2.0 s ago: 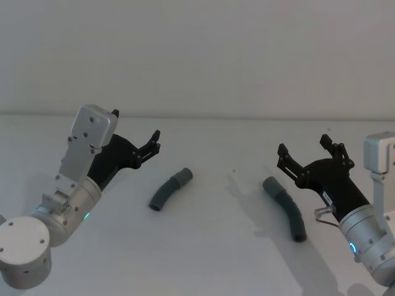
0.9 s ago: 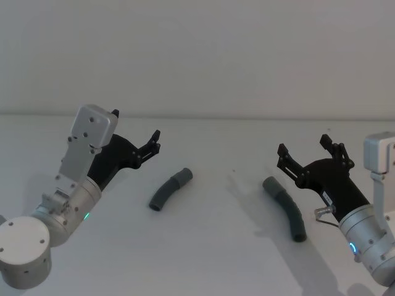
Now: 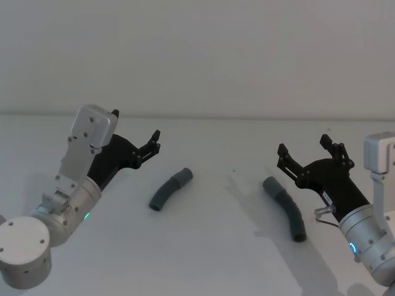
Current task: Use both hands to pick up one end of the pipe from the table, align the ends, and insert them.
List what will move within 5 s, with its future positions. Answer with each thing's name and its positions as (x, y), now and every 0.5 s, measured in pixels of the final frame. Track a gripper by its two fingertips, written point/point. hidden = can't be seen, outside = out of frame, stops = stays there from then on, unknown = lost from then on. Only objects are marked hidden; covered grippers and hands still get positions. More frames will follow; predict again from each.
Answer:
robot's left gripper: (129, 109)/(168, 131) (129, 109)/(168, 131) (139, 117)/(174, 141) (150, 137)/(181, 164) (152, 145)/(181, 173) (155, 144)/(184, 170) (162, 149)/(189, 174) (165, 152)/(192, 178) (171, 156)/(197, 181) (173, 159)/(199, 184) (173, 162)/(199, 186)

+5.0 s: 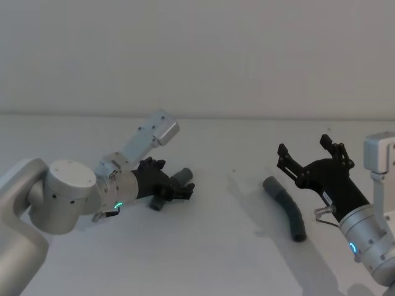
robot's left gripper: (173, 162)/(199, 186) (173, 163)/(199, 187) (177, 167)/(195, 183) (181, 171)/(191, 179) stops
robot's right gripper: (283, 151)/(323, 142) (283, 151)/(323, 142) (283, 151)/(323, 142) (283, 151)/(323, 142) (283, 152)/(323, 142) (282, 168)/(323, 155) (293, 191)/(333, 178) (288, 202)/(327, 189) (285, 207)/(323, 195) (283, 206)/(320, 195) (283, 207)/(319, 197)

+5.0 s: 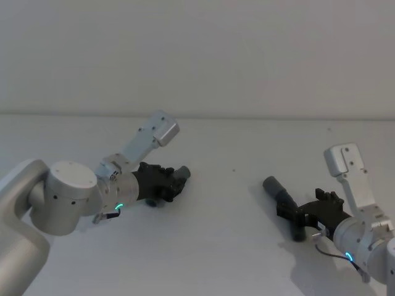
gray hose with white connector: (169, 184) (169, 184) (169, 184) (169, 184) (169, 184) (170, 182) (173, 175) (178, 162) (181, 160) (180, 174) (179, 185)
gray corrugated hose: (288, 207) (288, 207) (288, 207) (290, 207) (291, 207) (289, 198) (285, 191) (279, 185) (275, 185) (274, 192) (274, 200)
robot's left gripper: (181, 171)/(191, 179) (181, 171)/(191, 179) (181, 171)/(191, 179) (181, 171)/(191, 179) (181, 171)/(191, 179) (182, 170)/(191, 179) (183, 160)/(192, 170) (191, 145)/(198, 157) (202, 145)/(207, 158) (205, 165)/(208, 179) (199, 179)/(199, 193)
robot's right gripper: (283, 207)/(319, 197) (279, 210)/(316, 199) (279, 211)/(308, 202) (287, 209)/(299, 205) (290, 208)/(296, 206) (289, 205)/(295, 203) (285, 183)/(291, 181) (279, 180)/(285, 177) (273, 192)/(278, 188) (275, 195)/(279, 189) (277, 207)/(280, 200)

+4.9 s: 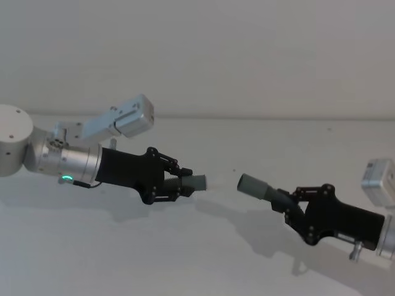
gray hose with white connector: (180, 184) (179, 187) (180, 191) (183, 194) (185, 194) (184, 192) (186, 192) (188, 192) (189, 192) (191, 193) (192, 194)
gray corrugated hose: (273, 198) (274, 206) (273, 204) (273, 199) (274, 199) (276, 205) (274, 207) (273, 209) (271, 209) stops
robot's left gripper: (199, 178)/(200, 192) (198, 180)/(197, 194) (200, 186)/(199, 200) (202, 189)/(201, 203) (205, 189)/(203, 202) (203, 188)/(201, 202) (205, 186)/(203, 200) (207, 188)/(205, 202) (209, 188)/(207, 202) stops
robot's right gripper: (276, 203)/(280, 196) (278, 217)/(280, 209) (276, 206)/(279, 200) (276, 204)/(279, 198) (277, 204)/(280, 197) (279, 210)/(282, 203) (278, 213)/(281, 205) (277, 213)/(280, 206) (275, 214)/(278, 207) (273, 214)/(276, 207) (271, 213)/(274, 206)

